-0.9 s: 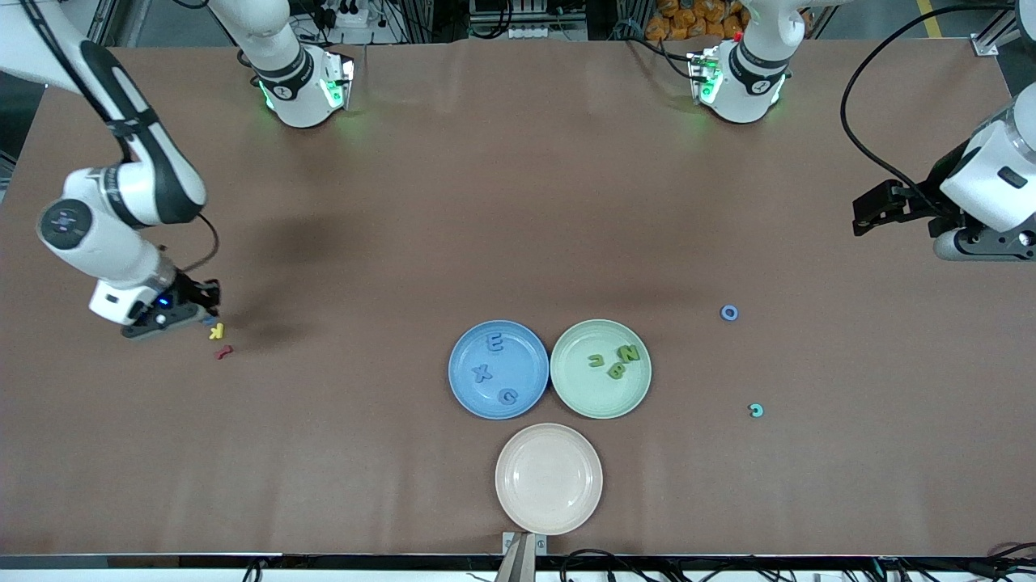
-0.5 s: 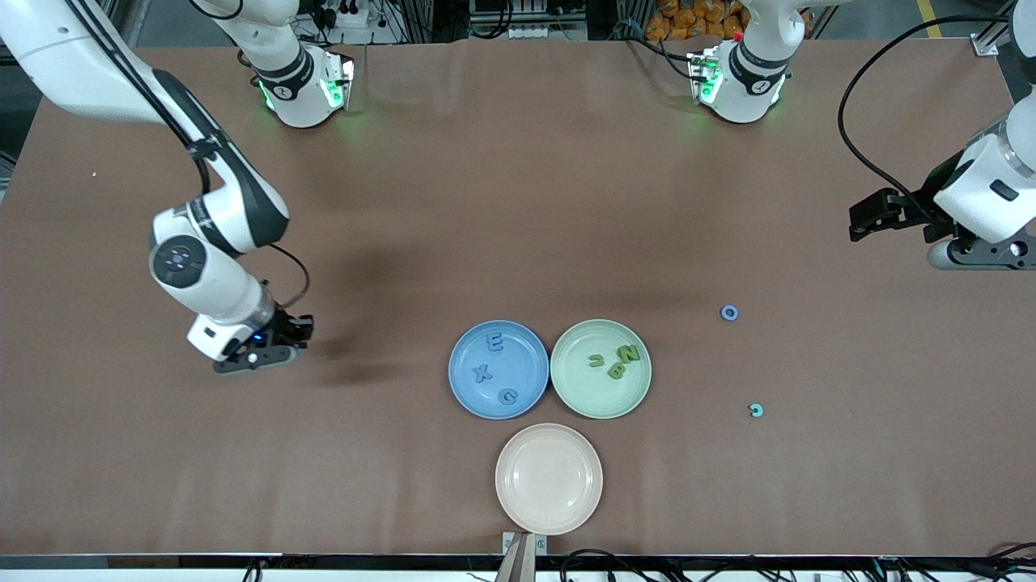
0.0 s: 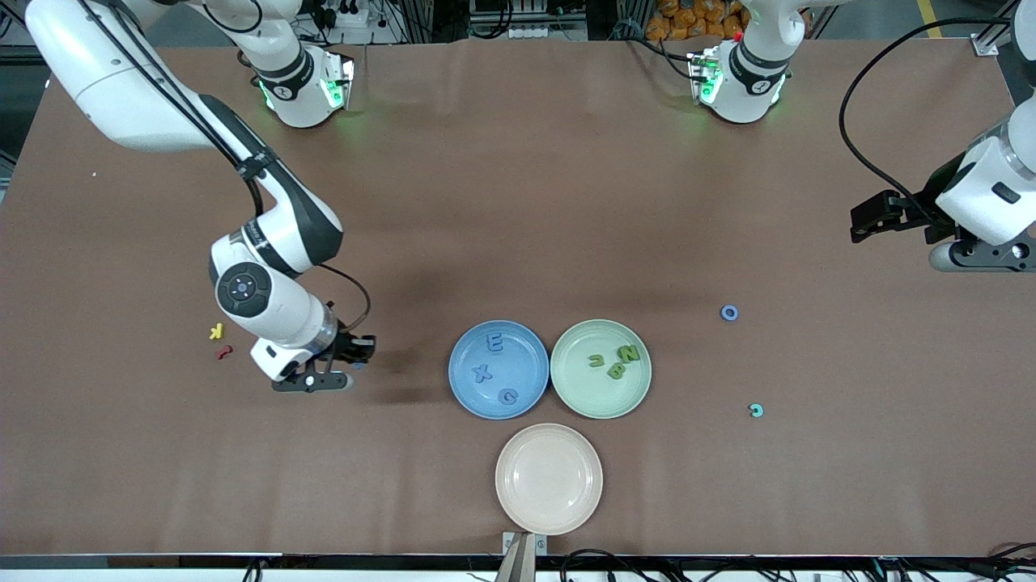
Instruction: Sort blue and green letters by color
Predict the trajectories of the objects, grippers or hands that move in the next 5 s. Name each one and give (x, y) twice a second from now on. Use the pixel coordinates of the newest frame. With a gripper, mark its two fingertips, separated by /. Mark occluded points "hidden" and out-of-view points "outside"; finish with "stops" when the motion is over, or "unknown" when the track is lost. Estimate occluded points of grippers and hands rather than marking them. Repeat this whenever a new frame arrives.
small blue letter: (359, 364) (435, 362) (481, 361) (509, 360) stops
robot's right gripper: (355, 359)/(367, 358) (429, 359)/(441, 361) (466, 376)/(476, 385) (456, 362)/(487, 386) (405, 364)/(444, 379) (317, 348)/(363, 351) (241, 319)/(291, 317) (173, 275)/(231, 273) (126, 246)/(193, 245) (92, 212)/(159, 209) (87, 212)/(154, 209)

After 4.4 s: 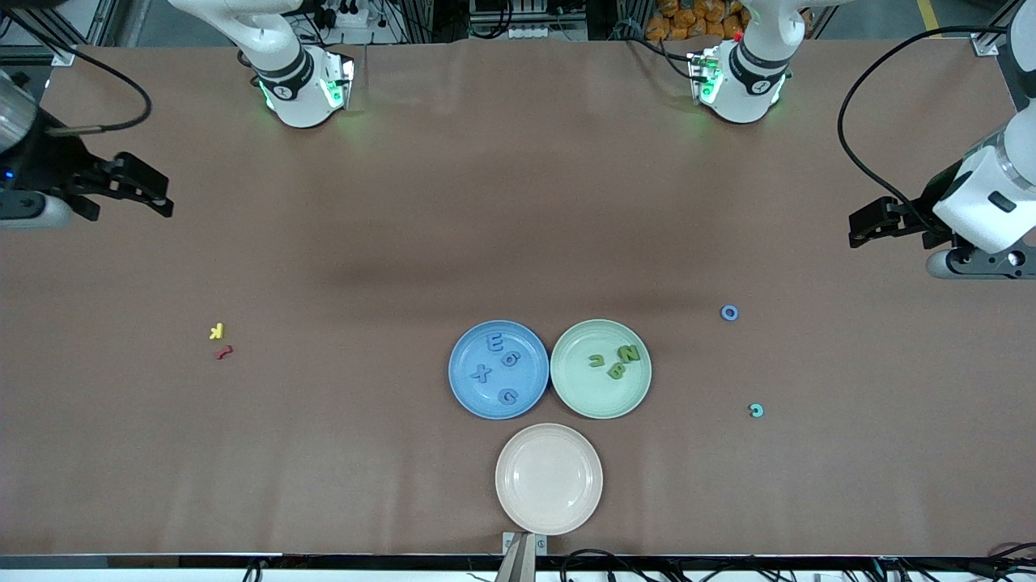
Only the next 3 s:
robot's right gripper: (102, 215)/(170, 212) (87, 212)/(154, 209) (85, 212)/(152, 209) (96, 212)/(163, 208) (138, 236)/(200, 231) (184, 264)/(242, 258) (197, 273)/(254, 267)

